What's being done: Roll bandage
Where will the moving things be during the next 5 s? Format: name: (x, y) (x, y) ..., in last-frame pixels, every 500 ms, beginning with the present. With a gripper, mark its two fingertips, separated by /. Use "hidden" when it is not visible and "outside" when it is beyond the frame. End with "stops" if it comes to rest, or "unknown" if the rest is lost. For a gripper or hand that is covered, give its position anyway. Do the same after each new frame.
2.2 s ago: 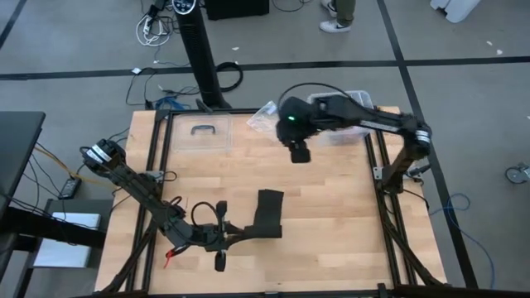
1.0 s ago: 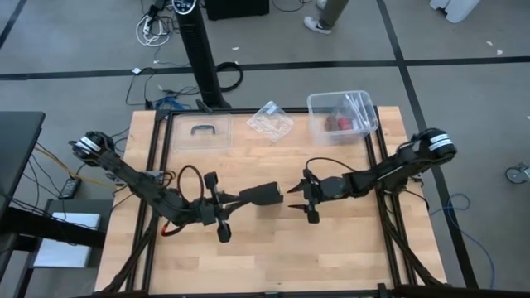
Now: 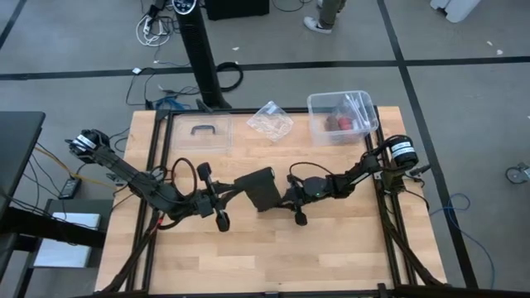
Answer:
black bandage: (260, 188) (256, 187) (254, 194) (250, 196) (244, 184) (248, 174) (251, 177) (254, 190) (255, 199) (256, 200) (255, 207)
robot's left gripper: (244, 185)/(244, 186) (231, 171)/(232, 172) (215, 164)/(216, 165) (212, 164)/(213, 165) (219, 177)/(219, 178) (231, 195)/(231, 196) (245, 219)/(245, 220) (242, 236)/(241, 237) stops
robot's right gripper: (276, 208)/(275, 206) (284, 227)/(284, 227) (289, 240)/(289, 240) (284, 235)/(284, 235) (263, 185)/(263, 185) (259, 144)/(259, 144) (254, 135)/(254, 135) (254, 144)/(254, 144) (255, 151)/(255, 149) (256, 160)/(258, 147) (255, 162)/(258, 153)

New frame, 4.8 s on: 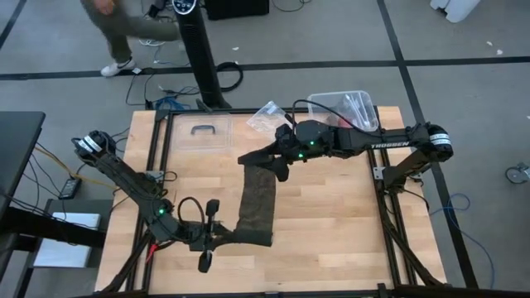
black bandage: (256, 202) (257, 220) (263, 249) (263, 233) (264, 218) (266, 204) (272, 203) (272, 201) (269, 195) (265, 189) (265, 193)
robot's left gripper: (240, 239)/(240, 240) (244, 244)/(243, 245) (243, 242)/(243, 243) (241, 232)/(241, 233) (245, 218)/(246, 219) (249, 210)/(249, 211) (251, 195)/(252, 196) (250, 176)/(251, 177) (249, 178)/(250, 179) (254, 201)/(254, 202) (254, 219)/(254, 220)
robot's right gripper: (256, 163)/(260, 152) (256, 159)/(258, 150) (279, 185)/(276, 169) (295, 221)/(291, 205) (290, 230)/(287, 215) (281, 227)/(279, 214) (281, 229)/(281, 228) (289, 247)/(289, 247) (279, 227)/(279, 227) (263, 175)/(263, 175) (262, 165)/(262, 165)

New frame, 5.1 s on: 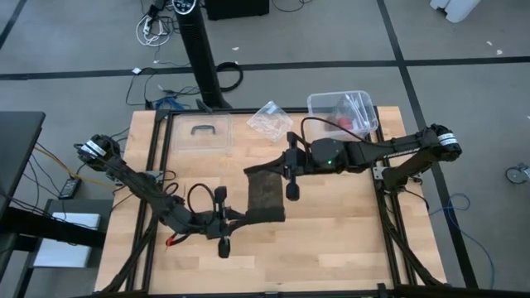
black bandage: (265, 195) (266, 199) (265, 219) (263, 214) (262, 209) (262, 204) (263, 197) (264, 197) (265, 203) (267, 215) (267, 228)
robot's left gripper: (254, 220)/(254, 221) (254, 220)/(254, 221) (253, 223)/(253, 224) (251, 219)/(251, 221) (250, 217)/(251, 218) (249, 203)/(249, 204) (248, 193)/(249, 194) (252, 200)/(253, 201) (256, 211)/(256, 213) (255, 224)/(256, 225) (256, 235)/(256, 236)
robot's right gripper: (263, 167)/(263, 167) (266, 181)/(265, 171) (278, 181)/(277, 162) (292, 211)/(289, 195) (276, 213)/(274, 198) (271, 217)/(271, 216) (276, 223)/(276, 222) (264, 199)/(264, 199) (262, 191)/(262, 191) (264, 199)/(263, 190) (271, 197)/(269, 185)

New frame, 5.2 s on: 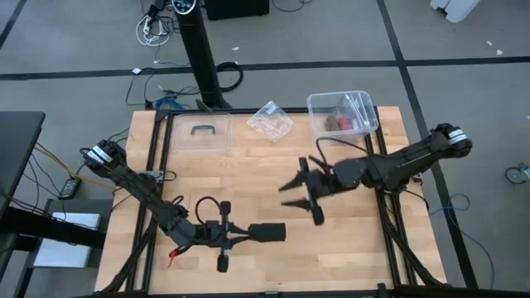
black bandage: (267, 233) (268, 226) (266, 206) (264, 181) (265, 174) (266, 174) (266, 174) (269, 178) (271, 183) (273, 192) (277, 203)
robot's left gripper: (255, 235)/(255, 236) (255, 230)/(255, 231) (253, 225)/(253, 226) (248, 185)/(249, 186) (248, 184)/(249, 185) (248, 185)/(248, 187) (247, 173)/(247, 174) (253, 179)/(253, 180) (259, 190)/(260, 191) (264, 201)/(265, 202) (269, 212)/(269, 213)
robot's right gripper: (282, 206)/(279, 192) (294, 229)/(290, 214) (299, 228)/(296, 215) (290, 209)/(291, 204) (278, 191)/(279, 189) (276, 189)/(277, 188) (279, 196)/(279, 196) (279, 195)/(279, 195) (275, 186)/(275, 186) (273, 186)/(273, 186) (273, 190)/(273, 190)

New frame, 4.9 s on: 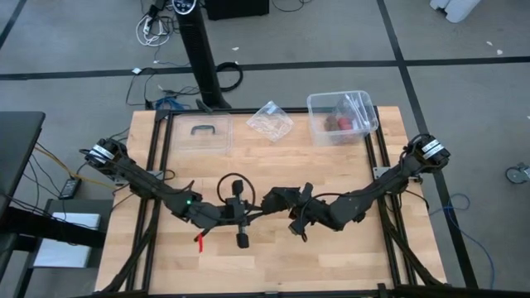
black bandage: (277, 200) (277, 210) (277, 215) (277, 224) (278, 232) (278, 236) (279, 236) (278, 237) (280, 230) (281, 225) (282, 214)
robot's left gripper: (269, 211)/(269, 212) (267, 217)/(267, 218) (267, 218)/(267, 219) (267, 223)/(267, 224) (268, 228)/(268, 229) (267, 233)/(266, 234) (265, 237)/(265, 239) (264, 238)/(264, 239) (266, 233)/(266, 234) (267, 229)/(267, 231) (270, 219)/(270, 220)
robot's right gripper: (272, 187)/(272, 187) (276, 191)/(276, 190) (273, 199)/(273, 199) (271, 219)/(271, 218) (271, 228)/(270, 224) (272, 229)/(270, 221) (286, 225)/(284, 213) (300, 214)/(299, 199) (295, 227)/(293, 217) (281, 221)/(281, 220) (273, 215)/(273, 215)

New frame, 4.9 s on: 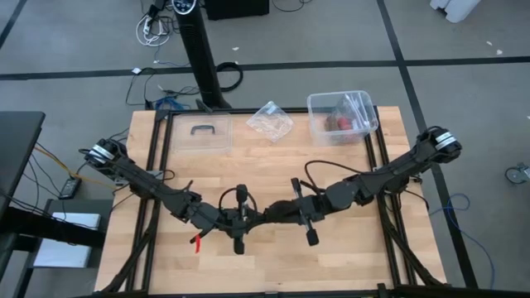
black bandage: (282, 212) (282, 221) (284, 224) (283, 221) (272, 211) (248, 205) hidden hidden hidden hidden hidden
robot's left gripper: (270, 218)/(270, 220) (270, 222)/(270, 224) (271, 225)/(271, 226) (270, 224)/(270, 225) (264, 211)/(264, 212) (243, 201)/(243, 202) (234, 207)/(234, 208) (241, 204)/(240, 208) (240, 204)/(239, 211) (240, 199)/(239, 205) (240, 201)/(240, 201)
robot's right gripper: (274, 219)/(274, 219) (272, 212)/(272, 212) (271, 219)/(271, 219) (281, 210)/(280, 207) (301, 192)/(301, 190) stops

